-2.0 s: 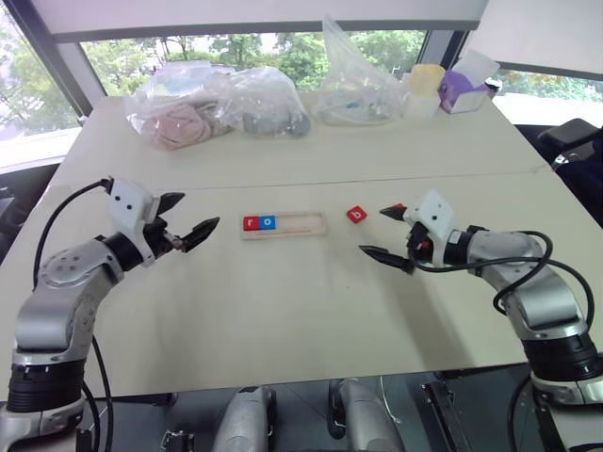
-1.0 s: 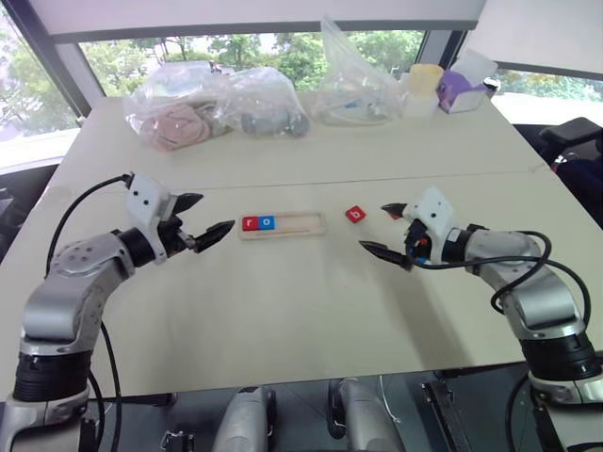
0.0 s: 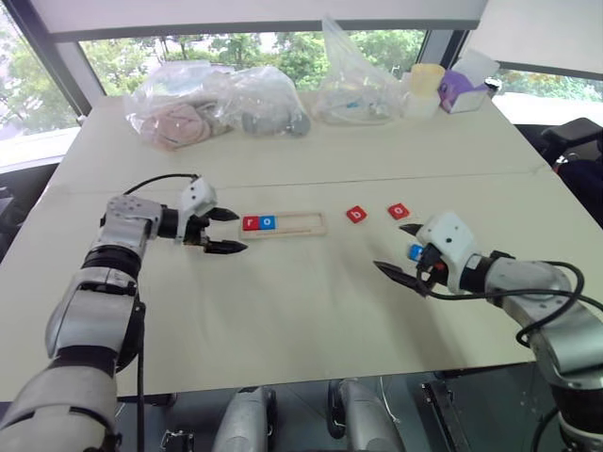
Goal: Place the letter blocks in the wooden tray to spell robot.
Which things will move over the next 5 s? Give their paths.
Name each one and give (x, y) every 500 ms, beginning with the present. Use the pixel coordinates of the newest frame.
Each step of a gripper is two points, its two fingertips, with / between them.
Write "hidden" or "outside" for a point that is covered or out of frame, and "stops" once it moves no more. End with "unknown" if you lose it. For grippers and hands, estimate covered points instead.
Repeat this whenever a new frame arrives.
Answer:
wooden tray: (283, 225) (283, 225) (283, 225) (283, 225) (283, 225) (283, 227) (289, 256) (292, 281) (295, 286) stops
red letter r block: (251, 223) (251, 223) (251, 223) (251, 223) (251, 223) (254, 228) (258, 253) (260, 276) (262, 284) stops
blue letter o block: (268, 222) (268, 222) (268, 222) (268, 222) (268, 222) (271, 224) (277, 252) (279, 277) (281, 282) stops
left gripper: (239, 218)/(248, 247) (244, 215)/(253, 245) (250, 213)/(259, 243) (251, 214)/(260, 243) (251, 214)/(260, 243) (253, 220)/(256, 234) (256, 244)/(259, 261) (259, 267)/(260, 285) (260, 274)/(262, 292) (261, 270)/(266, 303) (263, 265)/(270, 307)
right gripper: (399, 227)/(373, 262) (402, 231)/(375, 265) (405, 235)/(377, 269) (412, 238)/(382, 271) (412, 239)/(382, 272) (412, 237)/(382, 271) (400, 237)/(371, 270) (393, 238)/(365, 272) (390, 239)/(363, 273) (390, 236)/(363, 271) (397, 230)/(370, 264)

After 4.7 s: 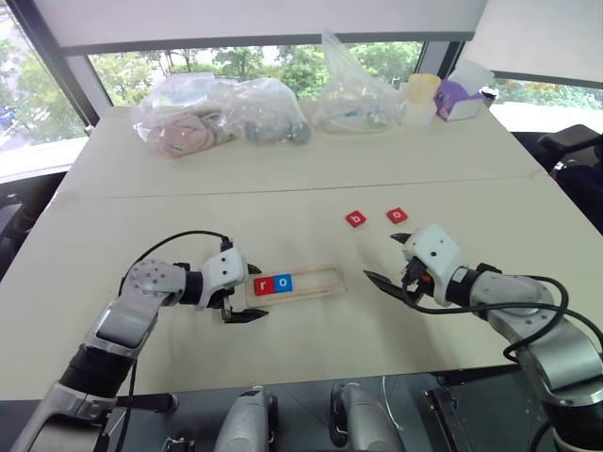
red letter b block: (355, 218) (354, 218) (353, 217) (353, 217) (352, 216) (361, 224) (373, 255) (364, 266) stops
left gripper: (262, 272)/(269, 313) (263, 261)/(271, 303) (265, 250)/(274, 294) (251, 252)/(263, 294) (245, 249)/(260, 291) (242, 256)/(258, 298) (241, 263)/(255, 306) (241, 266)/(254, 309) (241, 262)/(255, 306) stops
right gripper: (390, 235)/(364, 271) (401, 226)/(374, 258) (413, 218)/(383, 246) (380, 201)/(352, 222) (360, 205)/(339, 220) (366, 219)/(352, 226) (377, 250)/(363, 259) (370, 261)/(350, 272) (365, 258)/(357, 288) (362, 255)/(365, 295) (358, 254)/(365, 284)

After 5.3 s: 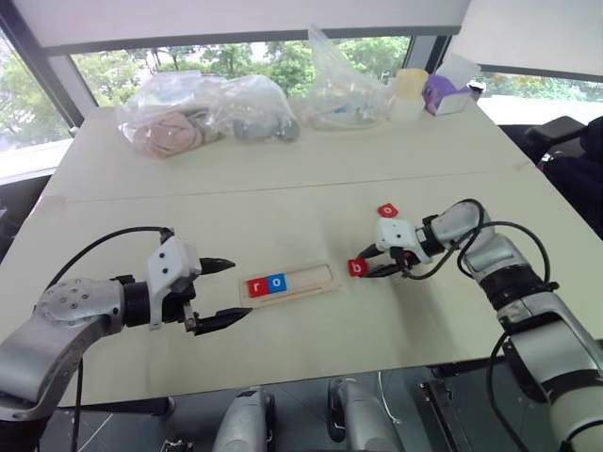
red letter b block: (357, 267) (307, 264) (297, 278) stops
left gripper: (236, 265)/(253, 309) (234, 263)/(249, 308) (230, 267)/(244, 314) (230, 266)/(245, 312) (230, 265)/(245, 311) (235, 264)/(250, 310) (239, 262)/(253, 308) (240, 262)/(254, 308) (241, 262)/(256, 308) (245, 261)/(259, 307) (247, 261)/(261, 307)
right gripper: (357, 257)/(361, 276) (309, 252)/(313, 274) (299, 266)/(302, 287) (296, 262)/(301, 293) (292, 254)/(300, 296) (379, 179)/(352, 198) (399, 199)/(382, 208) (400, 199)/(383, 204) (403, 196)/(388, 201) (414, 190)/(392, 196) (413, 202)/(379, 209)

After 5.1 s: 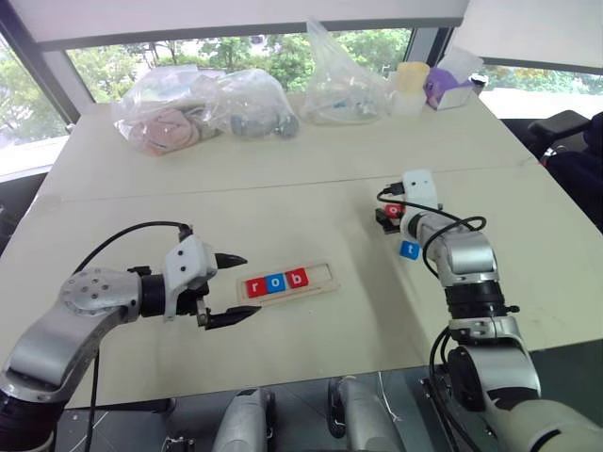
red letter o block: (394, 211) (398, 212) (383, 221) (375, 246) (373, 266) (372, 269) (370, 270) (366, 271) (361, 271) (332, 272) (319, 273)
right gripper: (413, 204)/(377, 212) (406, 207)/(384, 207) (390, 217)/(370, 221) (382, 242)/(363, 248) (380, 256)/(365, 270) (379, 247)/(374, 277) (374, 241)/(380, 282) (367, 251)/(373, 281) (361, 261)/(367, 281) (332, 261)/(336, 282) (320, 262)/(323, 283)

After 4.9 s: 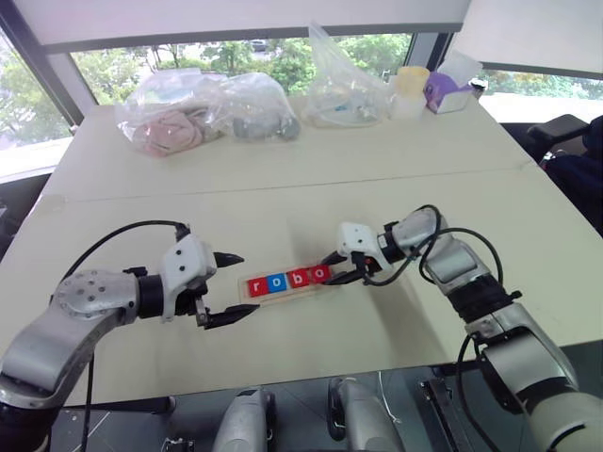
right gripper: (320, 263)/(323, 283) (318, 261)/(321, 281) (318, 261)/(321, 281) (317, 262)/(320, 282) (317, 261)/(322, 282) (320, 249)/(328, 287) (325, 242)/(329, 281) (321, 243)/(323, 283) (321, 240)/(322, 280) (335, 230)/(333, 267) (331, 233)/(329, 270)

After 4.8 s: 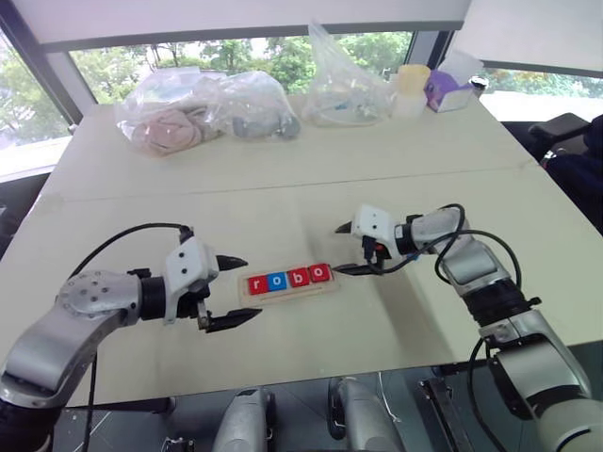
red letter r block: (257, 284) (257, 284) (254, 284) (252, 285) (251, 285) (250, 285) (248, 285) (247, 285) (248, 285) (243, 286) (240, 287)
blue letter o block: (277, 282) (277, 282) (273, 282) (270, 282) (269, 282) (268, 282) (267, 282) (266, 282) (267, 282) (262, 283) (259, 283)
red letter b block: (298, 277) (297, 277) (291, 278) (289, 279) (287, 279) (286, 278) (285, 278) (284, 279) (285, 279) (280, 279) (277, 280)
red letter o block: (318, 273) (316, 274) (310, 275) (306, 276) (304, 276) (304, 275) (303, 275) (301, 275) (302, 275) (298, 276) (295, 276)
blue letter t block: (411, 251) (411, 251) hidden hidden (412, 251) (411, 250) (409, 250) (408, 250) (408, 249) (403, 246) (397, 244)
left gripper: (249, 264)/(263, 309) (247, 265)/(261, 311) (244, 264)/(259, 309) (243, 264)/(258, 309) (243, 264)/(258, 309) (251, 260)/(265, 305) (259, 257)/(272, 302) (262, 258)/(274, 303) stops
right gripper: (334, 232)/(332, 268) (327, 235)/(325, 272) (320, 237)/(319, 276) (319, 236)/(319, 274) (323, 232)/(322, 270) (380, 213)/(357, 234) (428, 210)/(386, 212) (443, 231)/(402, 228) (418, 241)/(395, 237) (412, 239)/(389, 237) (405, 239)/(382, 238)

